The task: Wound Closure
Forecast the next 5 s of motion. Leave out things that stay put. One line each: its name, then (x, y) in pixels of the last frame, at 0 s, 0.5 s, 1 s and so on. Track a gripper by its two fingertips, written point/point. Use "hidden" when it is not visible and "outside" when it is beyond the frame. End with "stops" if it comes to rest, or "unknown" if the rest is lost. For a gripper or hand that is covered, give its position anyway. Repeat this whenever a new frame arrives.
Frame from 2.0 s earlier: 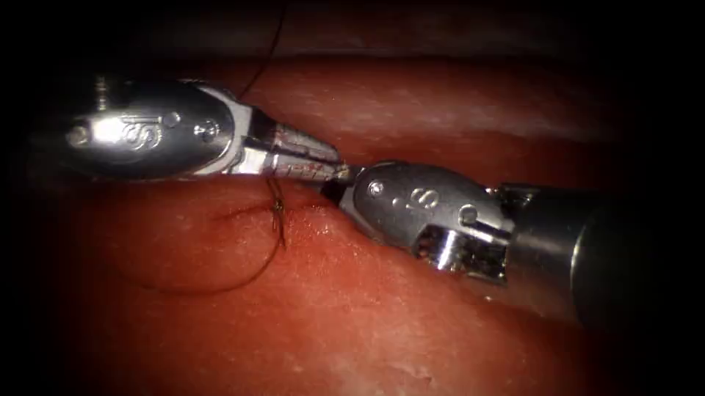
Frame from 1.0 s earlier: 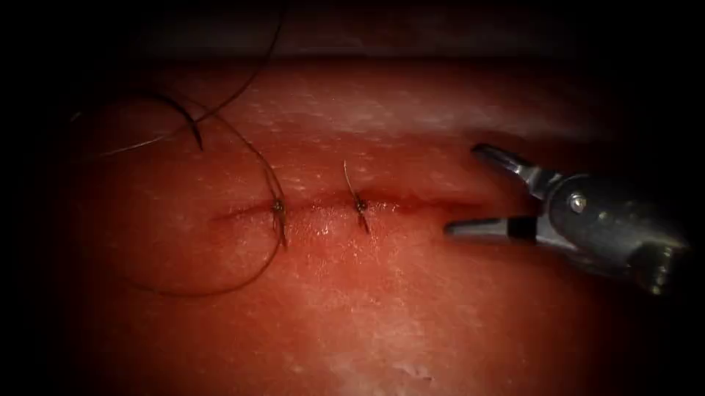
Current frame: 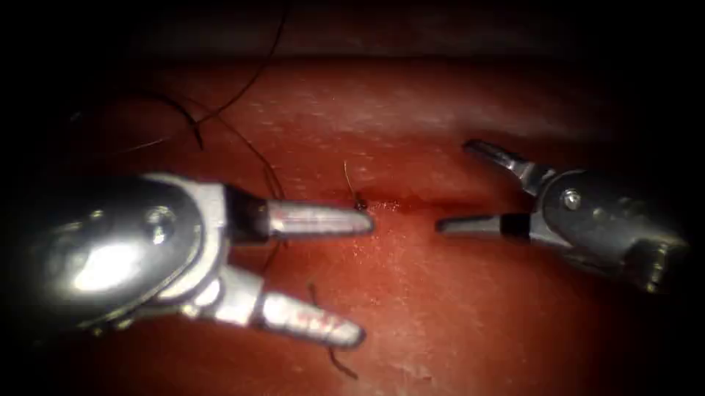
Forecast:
curved suture needle: (137, 110) (137, 110) (137, 110) (137, 110) (137, 110) (137, 110) (134, 111) (138, 121) (213, 157) (288, 192) (336, 225)
thin brown suture thread: (193, 181) (193, 181) (193, 181) (193, 181) (193, 181) (199, 189) (191, 196) (194, 210) (229, 244) (264, 278) (328, 297)
left gripper: (373, 224)/(362, 338) (306, 174)/(301, 263) (268, 189)/(259, 279) (236, 219)/(222, 317) (205, 250)/(185, 354) (242, 157)/(235, 224) (200, 116)/(199, 161) (188, 134)/(188, 155) (280, 150)/(275, 183) (372, 166)/(362, 210) (415, 144)/(401, 215)
right gripper: (464, 145)/(436, 227) (436, 142)/(406, 233) (426, 149)/(396, 242) (420, 157)/(392, 251) (414, 166)/(388, 260) (414, 168)/(387, 262) (405, 173)/(380, 266) (409, 174)/(383, 266) (460, 166)/(432, 257) (512, 158)/(480, 247) (548, 153)/(514, 241)

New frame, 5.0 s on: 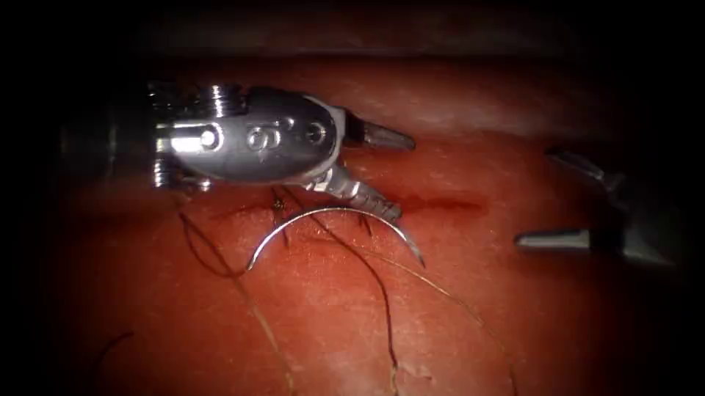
curved suture needle: (336, 225) (336, 225) (336, 225) (335, 228) (334, 230) (336, 229) (336, 169) (336, 109) (336, 62) (339, 67) (335, 79)
thin brown suture thread: (328, 297) (328, 294) (328, 294) (334, 296) (338, 297) (338, 297) (345, 285) (352, 273) (351, 264) (316, 264) (350, 264)
left gripper: (415, 144)/(401, 215) (346, 144)/(342, 191) (410, 189)/(397, 227) (404, 213)/(392, 237) (406, 225)/(394, 244) (420, 222)/(407, 246) (398, 144)/(388, 160) (376, 65)/(369, 74) (367, 5)/(365, 9) (412, 19)/(417, 29) (436, 30)/(442, 37)
right gripper: (548, 153)/(514, 241) (525, 157)/(496, 247) (521, 160)/(492, 250) (520, 160)/(491, 250) (518, 162)/(489, 251) (515, 164)/(486, 252) (510, 156)/(469, 234) (505, 147)/(453, 216) (476, 139)/(417, 196) (353, 131)/(306, 169) (332, 140)/(303, 164)

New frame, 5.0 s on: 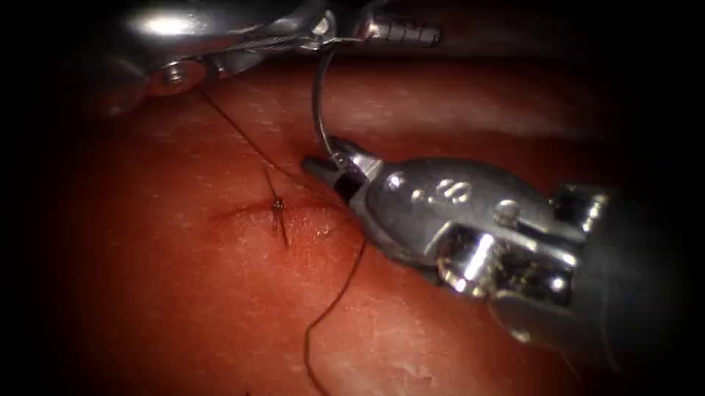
curved suture needle: (335, 79) (399, 92) (400, 101) (385, 109) (368, 117) (349, 125) (347, 123) (310, 95) (250, 117) (250, 93) (275, 116)
thin brown suture thread: (350, 264) (439, 236) (445, 209) (430, 182) (419, 156) (419, 141) (427, 151) (410, 153) (403, 164) (391, 138) (388, 137)
left gripper: (436, 30)/(442, 37) (232, 38)/(240, 42) (223, 66)/(240, 65) (264, 99)/(291, 92) (296, 132)/(329, 121) (293, 166)/(314, 157) (308, 173)/(322, 167) (273, 145)/(284, 141) (208, 170)/(218, 167) (215, 151)/(225, 145) (248, 177)/(258, 171)
right gripper: (332, 140)/(303, 164) (445, 109)/(439, 129) (457, 98)/(453, 114) (442, 90)/(437, 105) (429, 86)/(423, 98) (422, 90)/(415, 102) (419, 31)/(423, 79) (428, 8)/(426, 47) (462, 20)/(454, 88) (497, 47)/(459, 132) (444, 80)/(383, 176)

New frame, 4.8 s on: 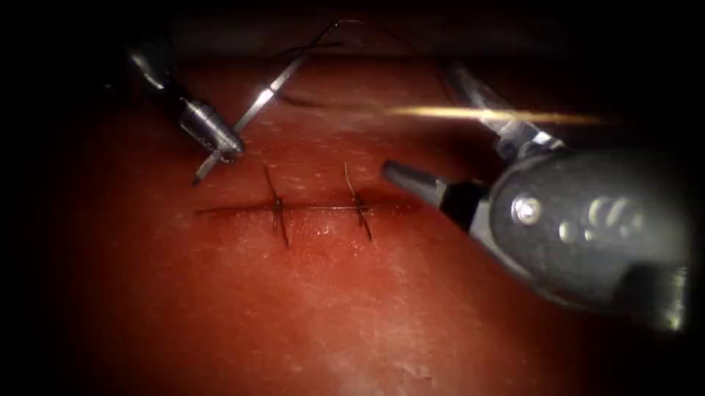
curved suture needle: (261, 102) (296, 136) (329, 167) (353, 187) (378, 208) (438, 189) (498, 171) (488, 138) (464, 125) (449, 131) (443, 146)
thin brown suture thread: (391, 121) (384, 161) (385, 193) (419, 198) (454, 204) (501, 202) (549, 200) (570, 199) (562, 195) (547, 188) (534, 180)
left gripper: (231, 161)/(241, 155) (273, 201)/(282, 194) (311, 237)/(320, 228) (336, 256)/(344, 247) (361, 275)/(369, 265) (367, 241)/(371, 268) (373, 208)/(372, 271) (414, 223)/(416, 253) (425, 237)/(428, 254) (419, 246)/(423, 262) (417, 247)/(420, 263)
right gripper: (449, 65)/(383, 169) (435, 103)/(382, 186) (419, 133)/(379, 194) (397, 131)/(373, 170) (376, 130)/(368, 146) (432, 113)/(426, 134) (488, 97)/(485, 122) (483, 73)/(478, 97) (464, 68)/(454, 92) (446, 81)/(437, 106) (436, 100)/(429, 125)

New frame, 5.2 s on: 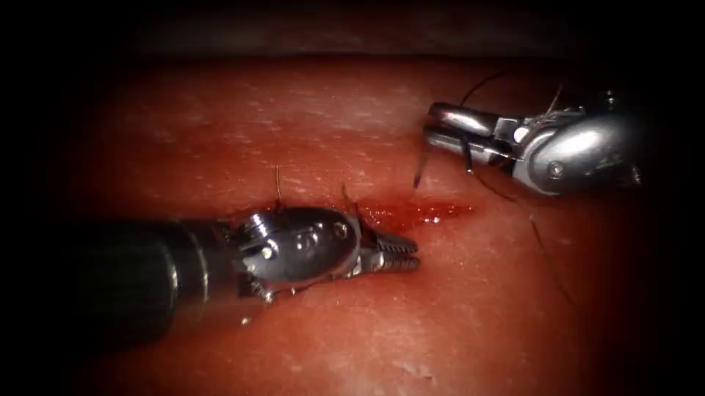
curved suture needle: (438, 153) (421, 189) (403, 232) (407, 235) (411, 235) (410, 241) (410, 243) (410, 243) (412, 237) (414, 228) (414, 229)
thin brown suture thread: (527, 176) (514, 189) (487, 225) (498, 224) (506, 215) (511, 201) (513, 199) (515, 189) (512, 189) (507, 191) (499, 204)
left gripper: (416, 247)/(420, 263) (417, 241)/(421, 257) (409, 243)/(412, 257) (408, 242)/(411, 256) (411, 243)/(414, 257) (411, 245)/(413, 257) (412, 249)/(414, 261) (412, 249)/(414, 262) (414, 252)/(416, 265) (417, 255)/(419, 269) (414, 274)/(416, 286)
right gripper: (431, 109)/(424, 133) (407, 146)/(401, 169) (390, 197)/(384, 218) (392, 201)/(386, 222) (395, 197)/(388, 219) (391, 197)/(383, 221) (388, 198)/(381, 222) (389, 199)/(381, 223) (393, 192)/(385, 216) (397, 183)/(389, 206) (401, 176)/(394, 198)

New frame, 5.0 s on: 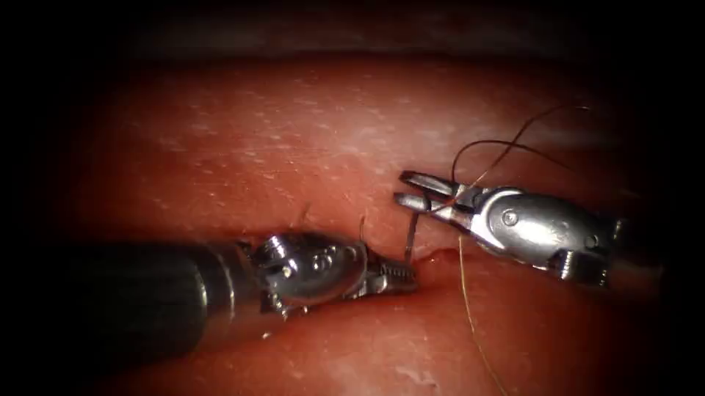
curved suture needle: (414, 229) (422, 230) (432, 239) (425, 259) (412, 281) (406, 281) (409, 247) (412, 213) (414, 198) (410, 208) (407, 219)
thin brown suture thread: (499, 204) (501, 236) (505, 284) (506, 292) (494, 297) (487, 292) (489, 271) (490, 250) (491, 238) (487, 243) (477, 247)
left gripper: (414, 274)/(416, 286) (412, 284)/(412, 295) (410, 290)/(410, 301) (408, 294)/(408, 304) (404, 297)/(404, 307) stops
right gripper: (401, 176)/(394, 198) (413, 180)/(405, 202) (426, 194)/(417, 215) (419, 214)/(411, 234) (404, 245)/(397, 264) (396, 247)/(391, 266) (400, 208)/(396, 228) (405, 169)/(401, 190) (409, 147)/(406, 169) (403, 155)/(400, 176) (389, 175)/(386, 196)

